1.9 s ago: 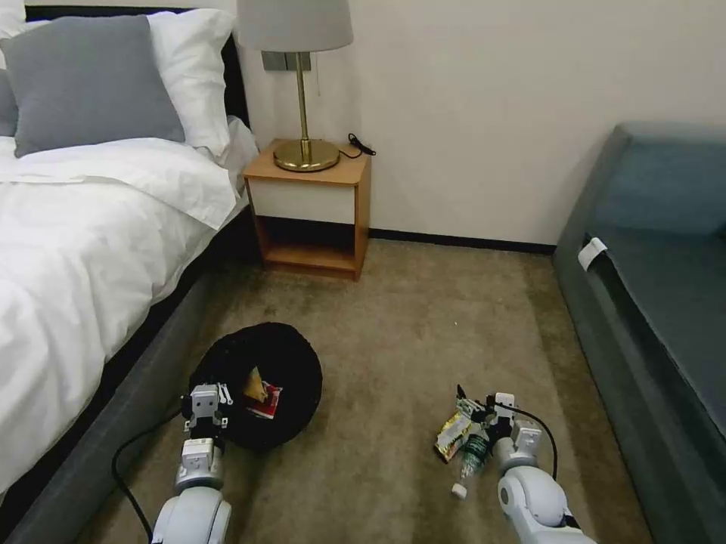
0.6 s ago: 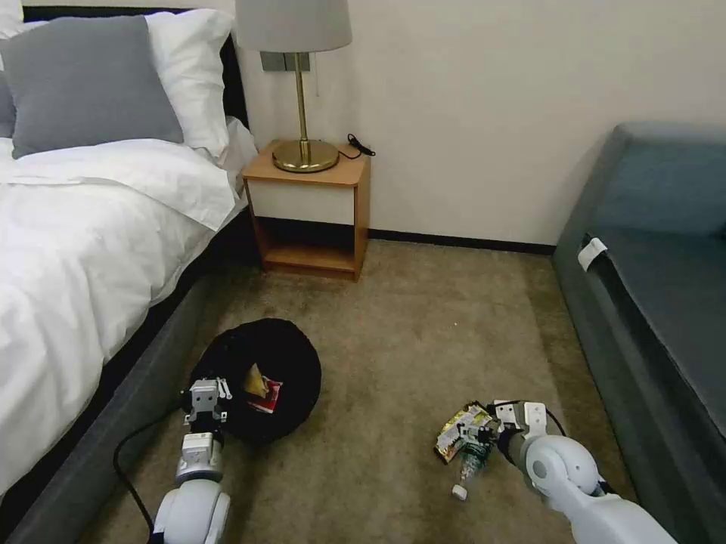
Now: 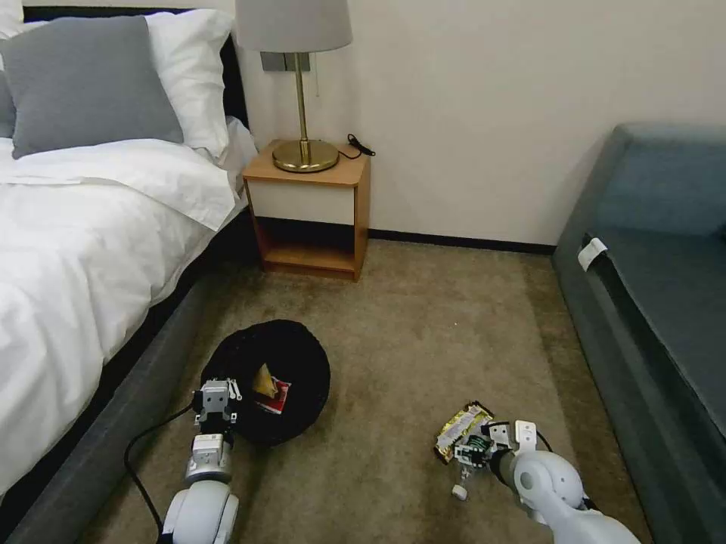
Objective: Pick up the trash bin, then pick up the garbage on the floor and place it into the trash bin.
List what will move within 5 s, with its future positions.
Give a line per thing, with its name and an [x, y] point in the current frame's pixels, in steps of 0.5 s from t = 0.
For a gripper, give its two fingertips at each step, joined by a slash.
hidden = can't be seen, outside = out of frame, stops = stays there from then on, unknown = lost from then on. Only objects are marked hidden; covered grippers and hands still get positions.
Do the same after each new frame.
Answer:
trash bin with black liner: [265, 382] [267, 385] [268, 388] [269, 391] [268, 393] [268, 390] [274, 389] [280, 389] [287, 385] [299, 382] [309, 383]
plastic bottle with green label: [474, 457] [475, 458] [475, 459] [475, 460] [480, 460] [487, 428] [451, 383] [415, 338] [373, 332] [342, 354] [336, 369]
robot's left gripper: [224, 362]/[226, 362] [224, 365]/[226, 365] [227, 367]/[229, 367] [230, 368]/[232, 368] [228, 370]/[230, 370] [228, 367]/[230, 367] [233, 369]/[235, 369] [240, 367]/[243, 367] [245, 359]/[248, 359] [259, 358]/[261, 358] [271, 360]/[274, 360]
robot's right gripper: [495, 457]/[455, 450] [494, 463]/[454, 456] [488, 464]/[456, 458] [478, 461]/[465, 459] [484, 460]/[475, 459] [489, 430]/[480, 429] [484, 339]/[475, 338] [419, 314]/[411, 315] [370, 332]/[362, 335] [341, 350]/[333, 354] [338, 370]/[328, 375]

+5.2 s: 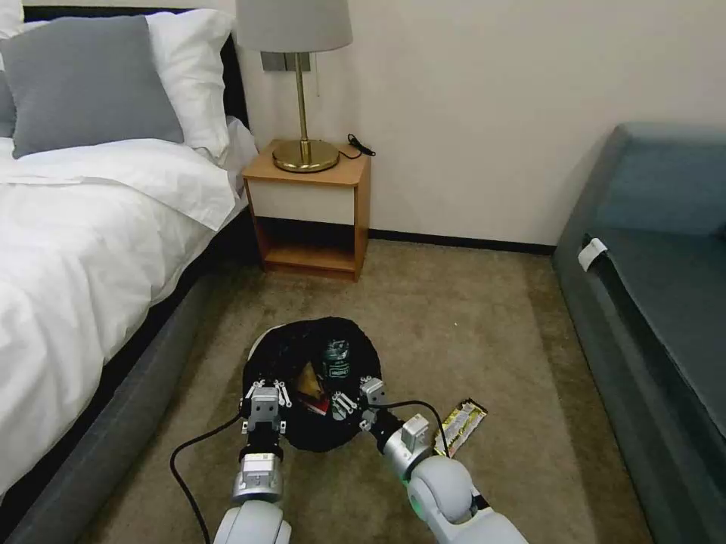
trash bin with black liner: [312, 384] [318, 386] [310, 389] [304, 388] [298, 388] [293, 388] [293, 392] [295, 395] stops
plastic bottle with green label: [337, 372] [337, 382] [331, 382] [326, 383] [320, 383] [316, 383] [316, 387] [319, 391] stops
robot's left gripper: [271, 361]/[273, 361] [275, 364]/[278, 364] [269, 366]/[271, 366] [263, 364]/[265, 364] [261, 365]/[263, 365] [251, 367]/[253, 367] [252, 370]/[254, 370] [256, 373]/[258, 373] stops
robot's right gripper: [344, 370]/[326, 379] [367, 368]/[330, 387] [392, 365]/[354, 383] [413, 368]/[375, 383] [453, 390]/[416, 400] [469, 404]/[433, 413] [477, 414]/[441, 422] [481, 423]/[446, 431] [480, 424]/[444, 433] [468, 428]/[447, 433] [455, 432]/[454, 433]

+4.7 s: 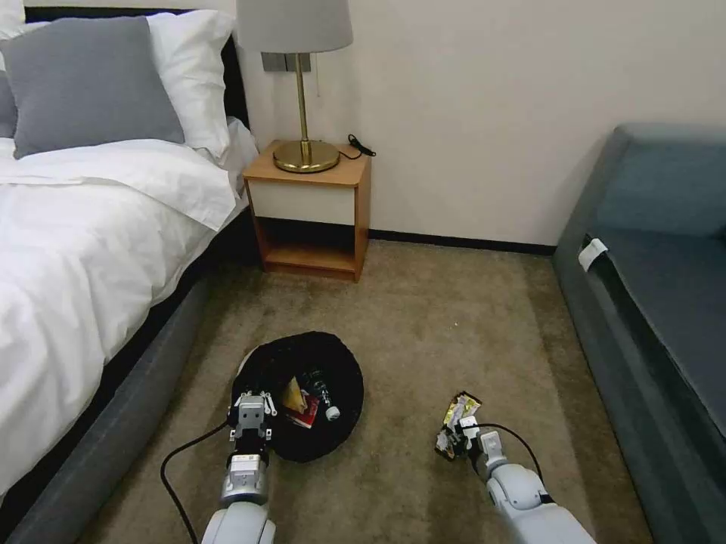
trash bin with black liner: [297, 397] [297, 397] [297, 398] [303, 399] [309, 400] [314, 401] [319, 402] [323, 402] stops
plastic bottle with green label: [321, 392] [320, 393] [321, 394] [326, 395] [330, 395] [335, 396] [341, 397] [345, 398] stops
yellow and silver snack wrapper: [457, 425] [457, 425] [453, 420] [430, 397] [407, 374] [384, 372] [360, 384] [341, 393] [341, 390] stops
robot's left gripper: [258, 374]/[260, 374] [257, 375]/[259, 375] [257, 375]/[259, 375] [260, 375]/[262, 375] [266, 376]/[268, 376] [278, 378]/[279, 378] [286, 378]/[288, 379] [285, 376]/[286, 376] [293, 374]/[295, 375] stops
robot's right gripper: [462, 430]/[449, 433] [455, 433]/[455, 433] [453, 432]/[453, 432] [452, 401]/[452, 401] [428, 377]/[428, 377] [383, 379]/[382, 379] [358, 407]/[358, 407] [349, 399]/[349, 399] [353, 392]/[344, 398] [359, 386]/[332, 402] [378, 385]/[342, 406]

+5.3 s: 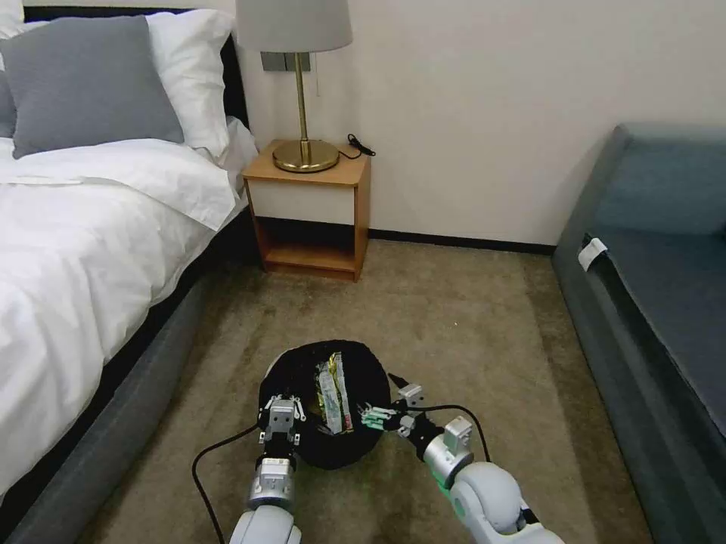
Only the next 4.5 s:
trash bin with black liner: [324, 403] [323, 403] [320, 394] [320, 383] [338, 373] [337, 354] [337, 345] stops
plastic bottle with green label: [348, 399] [347, 397] [345, 387] [344, 375] [359, 364] [354, 344] [351, 333] stops
yellow and silver snack wrapper: [334, 393] [332, 392] [329, 382] [329, 372] [345, 366] [344, 347] [342, 335] stops
robot's left gripper: [288, 378]/[290, 378] [288, 378]/[290, 378] [279, 372]/[281, 372] [267, 365]/[269, 364] [288, 368]/[290, 367] [286, 347]/[287, 346] [291, 344]/[292, 343] [290, 349]/[299, 342] [280, 356]/[307, 336] [267, 353]/[307, 338]
robot's right gripper: [391, 378]/[354, 395] [441, 359]/[404, 363] [478, 378]/[442, 371] [497, 389]/[460, 380] [502, 394]/[465, 384] [500, 390]/[463, 380] [502, 388]/[466, 378] stops

